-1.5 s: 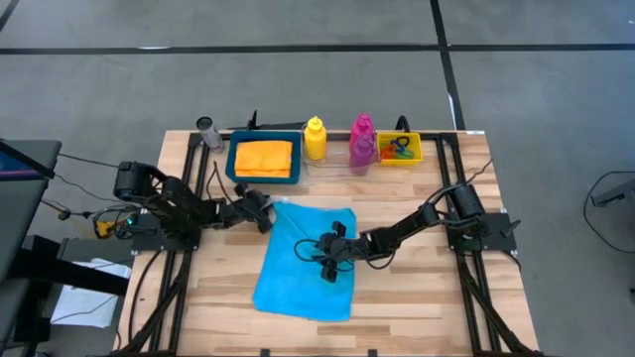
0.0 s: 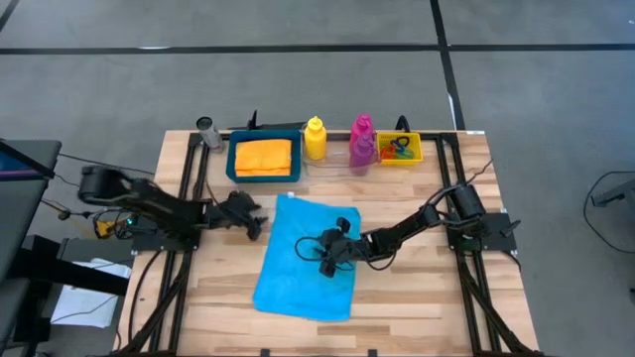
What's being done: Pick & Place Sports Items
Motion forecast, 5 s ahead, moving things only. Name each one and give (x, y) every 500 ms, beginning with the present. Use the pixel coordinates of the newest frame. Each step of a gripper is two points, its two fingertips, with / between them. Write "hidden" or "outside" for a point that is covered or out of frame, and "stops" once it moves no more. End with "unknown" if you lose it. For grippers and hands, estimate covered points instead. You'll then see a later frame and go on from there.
robot's left gripper: (261, 207)/(269, 217) (266, 243)/(263, 254) (275, 281)/(272, 292) (261, 304)/(261, 305) (271, 306)/(270, 310) (295, 260)/(294, 271) (270, 222)/(274, 237) (262, 209)/(271, 221) (258, 202)/(269, 213) (259, 210)/(268, 218) (259, 208)/(268, 214)
robot's right gripper: (313, 249)/(317, 240) (311, 249)/(315, 239) (311, 250)/(315, 240) (312, 251)/(315, 242) (311, 251)/(315, 241) (316, 234)/(320, 225) (341, 224)/(347, 216) (353, 231)/(359, 224) (351, 233)/(357, 225) (351, 232)/(357, 225) (346, 231)/(352, 224)

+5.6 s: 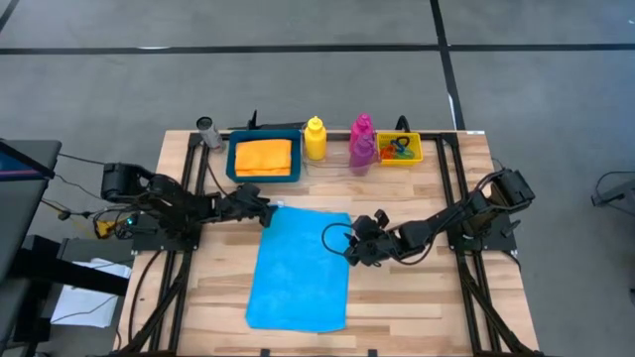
blue cloth: (302, 269) (302, 269) (302, 269) (302, 269) (302, 269) (302, 269) (302, 269) (304, 268) (302, 269) (301, 276) (301, 283)
robot's left gripper: (265, 205)/(274, 212) (267, 211)/(272, 215) (268, 211)/(272, 215) (268, 212)/(271, 214) (268, 212)/(271, 214) (268, 211)/(271, 214) (268, 212)/(271, 214) (271, 213)/(271, 213) (278, 212)/(278, 212) (273, 222)/(273, 222) (271, 244)/(271, 244)
robot's right gripper: (345, 233)/(351, 226) (344, 234)/(351, 226) (344, 233)/(351, 226) (344, 227)/(351, 221) (344, 221)/(352, 215) (343, 221)/(350, 215) (343, 220)/(348, 216) (344, 218)/(344, 218) (329, 221)/(329, 221) (341, 228)/(341, 228) (342, 251)/(342, 251)

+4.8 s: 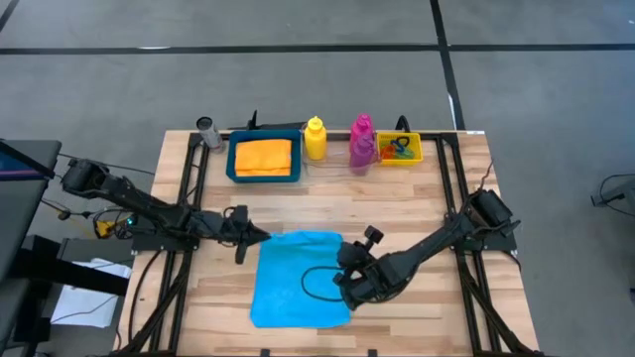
blue cloth: (301, 281) (301, 286) (302, 291) (303, 296) (303, 297) (303, 297) (303, 297) (303, 297) (303, 298) (302, 301) (302, 303)
robot's left gripper: (271, 236)/(271, 236) (266, 257)/(266, 257) (265, 276)/(265, 276) (265, 298)/(265, 298) (263, 307)/(263, 308) (264, 306)/(264, 307) (267, 302)/(263, 310) (274, 275)/(274, 285) (265, 262)/(269, 272) (254, 292)/(257, 301) (252, 298)/(255, 307)
robot's right gripper: (342, 241)/(342, 241) (342, 263)/(342, 263) (339, 281)/(339, 281) (336, 297)/(336, 297) (338, 304)/(338, 304) (340, 310)/(340, 309) (340, 316)/(340, 308) (334, 300)/(336, 291) (331, 294)/(333, 285) stops

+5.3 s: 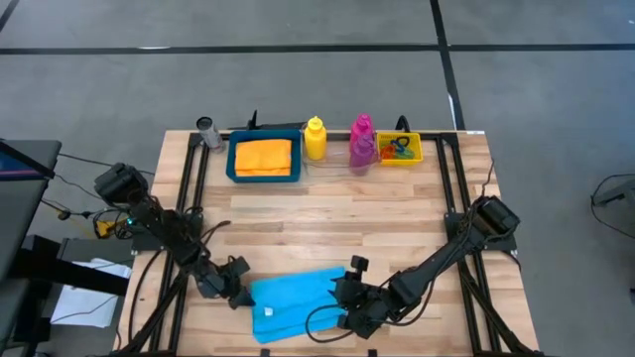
blue cloth: (302, 303) (302, 303) (301, 303) (290, 302) (281, 287) (282, 286) (287, 288) (292, 290) (297, 290) (300, 291) (303, 293)
robot's left gripper: (248, 299)/(252, 306) (253, 311)/(260, 315) (262, 305)/(268, 308) (251, 304)/(251, 304) (243, 266)/(243, 266) (250, 269)/(250, 269) (261, 278)/(261, 278) (276, 288)/(276, 288) (292, 297)/(292, 297) (297, 299)/(297, 302) (306, 297)/(304, 311)
robot's right gripper: (329, 289)/(331, 280) (324, 274)/(327, 266) (323, 272)/(326, 264) (321, 275)/(324, 267) stops

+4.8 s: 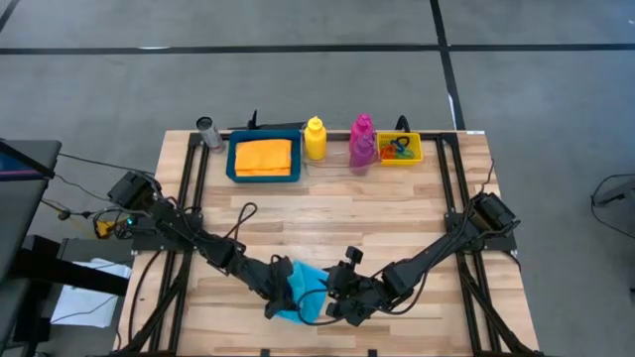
robot's left gripper: (299, 301)/(300, 309) (302, 291)/(302, 305) (304, 289)/(302, 305) (295, 276)/(295, 293) (298, 275)/(298, 292) (299, 279)/(298, 293) (299, 286)/(299, 286) (304, 303)/(304, 303) (300, 324)/(300, 324) (304, 319)/(304, 320) (305, 318)/(300, 327)
robot's right gripper: (320, 278)/(323, 270) (320, 276)/(323, 268) (327, 265)/(332, 257) stops

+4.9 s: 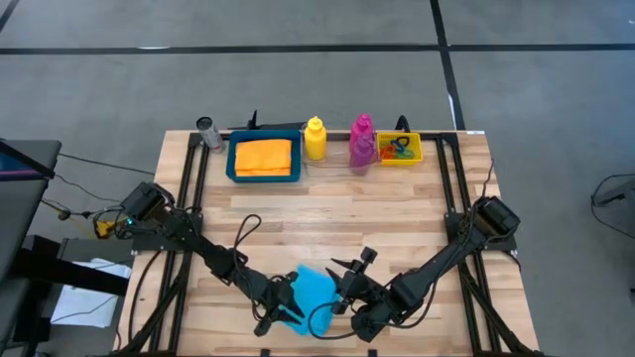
blue cloth: (309, 299) (309, 299) (309, 299) (309, 299) (309, 299) (312, 306) (322, 319) (306, 271) (278, 193) (259, 138) (273, 149)
robot's left gripper: (303, 320)/(301, 325) (310, 306)/(305, 320) (318, 324)/(314, 336) (315, 313)/(311, 326) (277, 271)/(283, 280) (288, 285)/(295, 291) (308, 310)/(309, 311) (303, 275)/(303, 275) (272, 179)/(272, 179) (250, 126)/(250, 126) (269, 142)/(271, 143)
robot's right gripper: (327, 267)/(331, 259) (327, 267)/(331, 259) (327, 267)/(332, 259) (327, 268)/(331, 260) (327, 268)/(331, 260) (326, 266)/(330, 259) (326, 268)/(331, 260) (326, 270)/(330, 262) (326, 270)/(331, 262) (325, 282)/(329, 273) (325, 286)/(329, 278)

